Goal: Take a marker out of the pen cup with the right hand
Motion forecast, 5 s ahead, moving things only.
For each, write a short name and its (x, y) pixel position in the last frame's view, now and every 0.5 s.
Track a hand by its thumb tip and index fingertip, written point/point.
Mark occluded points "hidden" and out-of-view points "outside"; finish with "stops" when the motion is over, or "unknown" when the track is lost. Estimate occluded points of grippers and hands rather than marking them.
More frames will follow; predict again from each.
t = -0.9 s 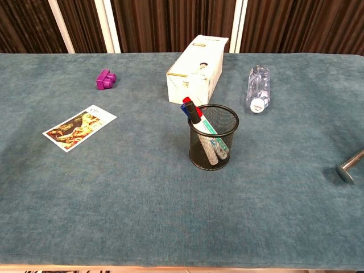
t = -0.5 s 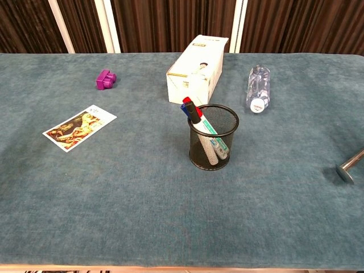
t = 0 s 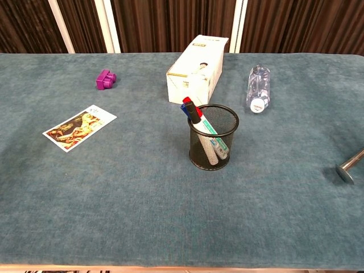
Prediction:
black-capped white marker: (202, 135) (202, 135) (202, 135) (202, 135) (202, 135) (203, 135) (204, 135) (204, 135) (205, 136) (210, 136) (211, 102)
black mesh pen cup: (212, 137) (212, 137) (212, 137) (212, 137) (212, 137) (212, 137) (212, 137) (212, 137) (214, 138) (218, 139) (220, 139)
red-capped marker: (207, 126) (207, 126) (207, 126) (207, 126) (207, 126) (207, 126) (207, 126) (207, 126) (210, 126) (215, 125) (217, 123)
blue-capped marker: (204, 132) (204, 132) (204, 132) (204, 132) (204, 132) (204, 132) (204, 132) (204, 132) (206, 132) (211, 132) (214, 130)
right robot hand: outside outside (362, 77)/(343, 47) (295, 85)/(262, 62) (240, 100)/(220, 83) (196, 109)/(186, 97) (180, 108)/(173, 98) (186, 109)/(182, 100) (189, 112)/(187, 103) (193, 111)/(193, 104) (211, 67)/(212, 58)

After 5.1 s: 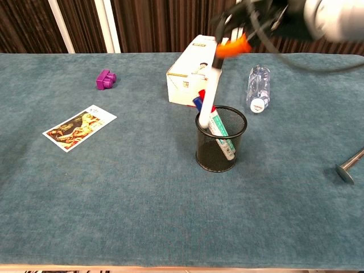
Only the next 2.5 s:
black-capped white marker: (212, 89) (252, 50) (281, 78) (265, 121) (239, 127) (241, 128)
right robot hand: (217, 52)/(218, 42) (269, 11)/(268, 8) (290, 44)/(291, 36) (270, 92)/(267, 80) (254, 89)/(239, 57) outside

